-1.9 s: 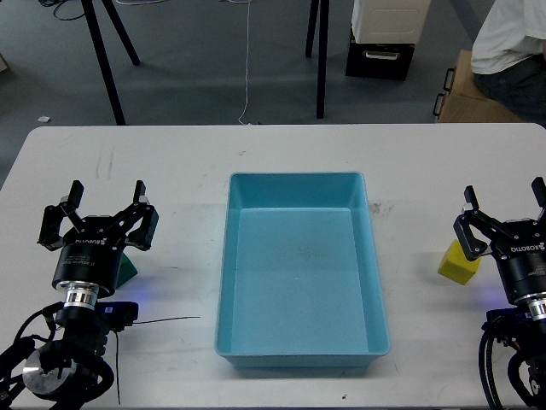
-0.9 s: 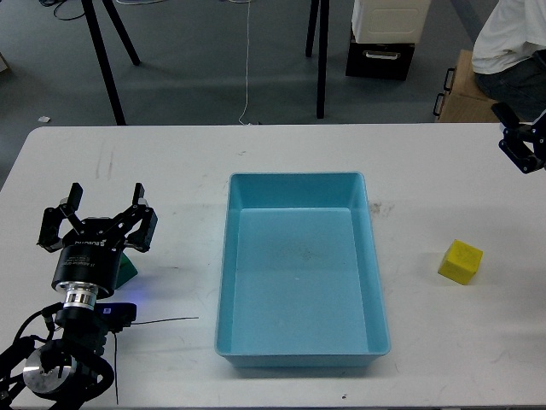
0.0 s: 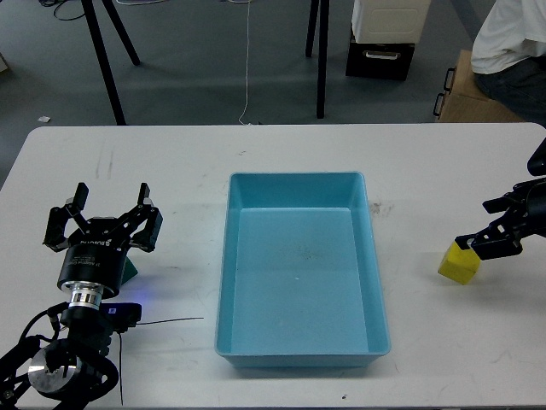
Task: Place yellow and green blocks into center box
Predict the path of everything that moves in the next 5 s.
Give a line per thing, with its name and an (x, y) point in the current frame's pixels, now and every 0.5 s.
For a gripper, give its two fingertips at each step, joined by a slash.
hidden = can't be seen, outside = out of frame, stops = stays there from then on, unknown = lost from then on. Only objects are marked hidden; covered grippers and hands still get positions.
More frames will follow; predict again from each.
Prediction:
yellow block: (460, 261) (460, 261) (460, 261) (460, 261) (462, 260) (421, 139) (315, 191) (289, 254) (288, 262) stops
left gripper: (83, 184)/(144, 184) (88, 184)/(149, 184) (89, 185)/(150, 185) (88, 187)/(149, 187) (89, 188)/(150, 188) (86, 186)/(147, 186) (79, 180)/(141, 180) (70, 168)/(133, 168) (67, 144)/(131, 149) (34, 72)/(83, 96) (10, 6)/(38, 48)
right gripper: (457, 242)/(485, 206) (467, 263)/(491, 225) (450, 277)/(469, 238) (448, 282)/(465, 241) (453, 277)/(472, 242) (410, 158)/(435, 122) (312, 210)/(328, 175) (289, 271)/(300, 237) (293, 280)/(305, 233) (259, 141)/(277, 115) (236, 5)/(258, 0)

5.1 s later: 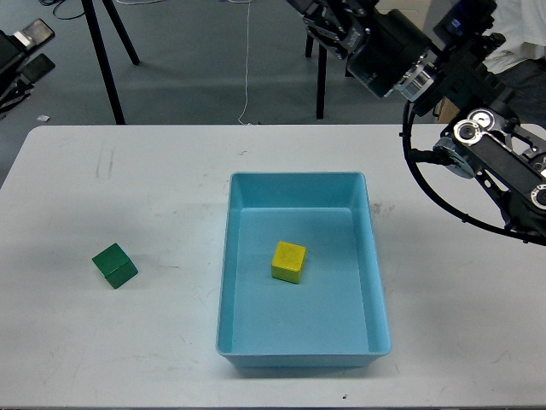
green block: (115, 266) (115, 266) (115, 266) (115, 266) (115, 265) (114, 263) (125, 235) (182, 131) (309, 176) (298, 219) (298, 232)
left gripper: (47, 27)/(50, 62) (91, 138)/(105, 177) (115, 219)/(137, 261) (109, 225)/(131, 266) (106, 233)/(127, 271) (108, 239)/(123, 270) (118, 216)/(136, 242) (173, 111)/(196, 140) (305, 153)/(324, 189) (299, 200)/(312, 232) (298, 212)/(311, 244)
right gripper: (280, 0)/(305, 0) (419, 93)/(444, 89) (523, 166)/(544, 158) (523, 173)/(544, 165) (522, 177)/(544, 169) (522, 179)/(544, 171) (523, 179)/(544, 172) outside outside outside outside

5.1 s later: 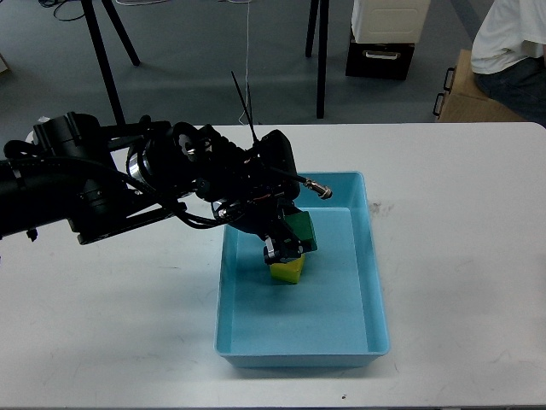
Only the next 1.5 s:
green block: (298, 233) (307, 253) (328, 271) (342, 284)
left gripper: (299, 214)/(311, 245) (299, 226)/(309, 263) (311, 174)/(330, 216) (236, 62)/(261, 87)

